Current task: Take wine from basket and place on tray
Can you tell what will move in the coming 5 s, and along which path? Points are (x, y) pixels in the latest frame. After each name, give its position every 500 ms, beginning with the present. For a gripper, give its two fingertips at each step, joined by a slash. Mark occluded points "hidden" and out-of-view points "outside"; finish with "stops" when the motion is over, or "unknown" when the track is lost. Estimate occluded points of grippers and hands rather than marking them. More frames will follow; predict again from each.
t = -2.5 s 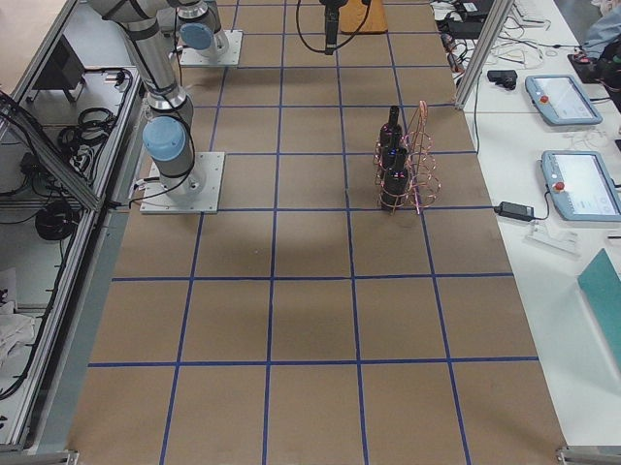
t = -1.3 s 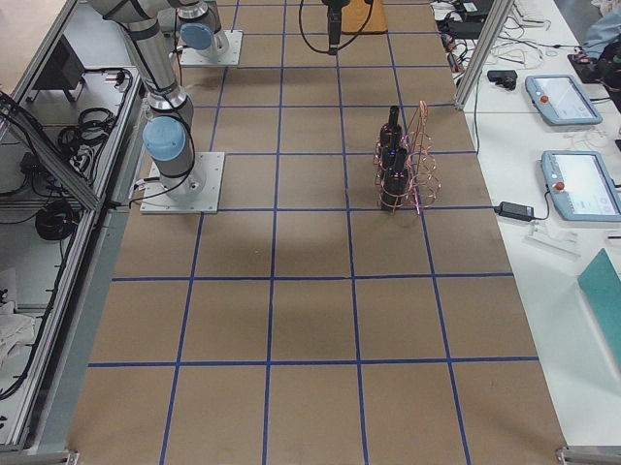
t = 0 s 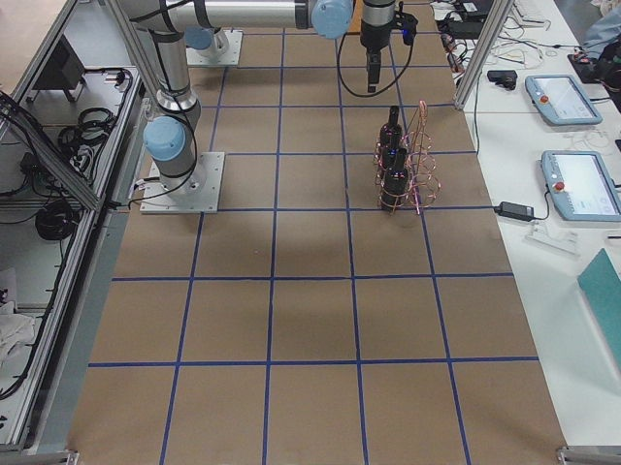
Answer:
dark wine bottle: (393, 161) (393, 161) (393, 161) (393, 161) (394, 160) (395, 146) (387, 122) (361, 102) (335, 82) (315, 65) (310, 57)
robot's right gripper: (381, 87)/(381, 108) (391, 112)/(395, 132) (394, 120)/(399, 139) (393, 129)/(396, 146) (394, 134)/(396, 141) (400, 118)/(402, 125) (390, 90)/(391, 98) (351, 70)/(351, 77) (325, 46)/(323, 52) (314, 36)/(312, 41) (309, 29)/(307, 34)

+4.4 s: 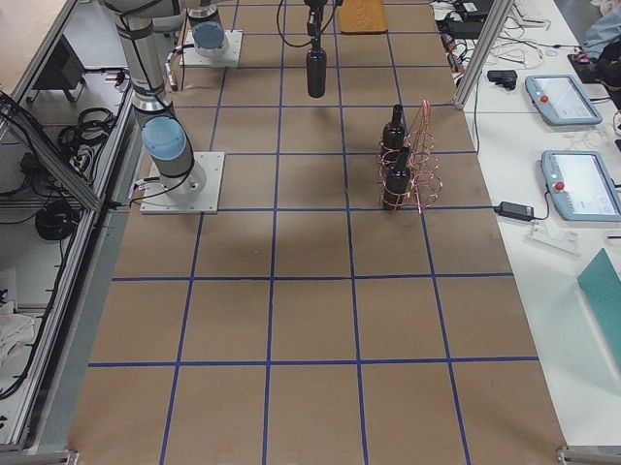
dark wine bottle: (316, 68) (310, 58) stops
robot's left gripper: outside outside outside outside outside outside outside outside (318, 7)/(319, 19) (313, 17)/(313, 29) (311, 21)/(311, 31)
robot's right gripper: (317, 38)/(315, 43) (310, 31)/(307, 36) (309, 24)/(307, 29) (308, 24)/(306, 30) (310, 17)/(304, 31) (322, 11)/(317, 27) (331, 22)/(330, 40) (335, 34)/(337, 53) (335, 32)/(339, 52) (341, 31)/(345, 50) (342, 33)/(346, 52)

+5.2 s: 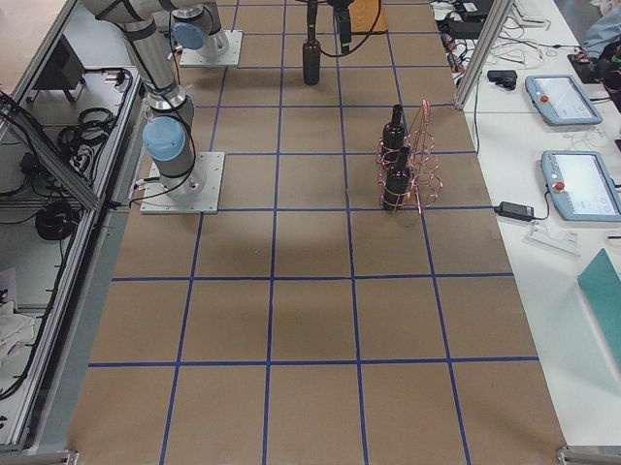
dark wine bottle: (311, 56) (311, 55) (328, 42) (348, 19) (357, 8) (360, 4) stops
robot's left gripper: (311, 22)/(311, 33) (310, 28)/(310, 32) (320, 16)/(320, 21) outside outside outside outside outside outside outside outside
robot's right gripper: (342, 35)/(345, 53) (336, 36)/(339, 54) (333, 35)/(335, 53) stops

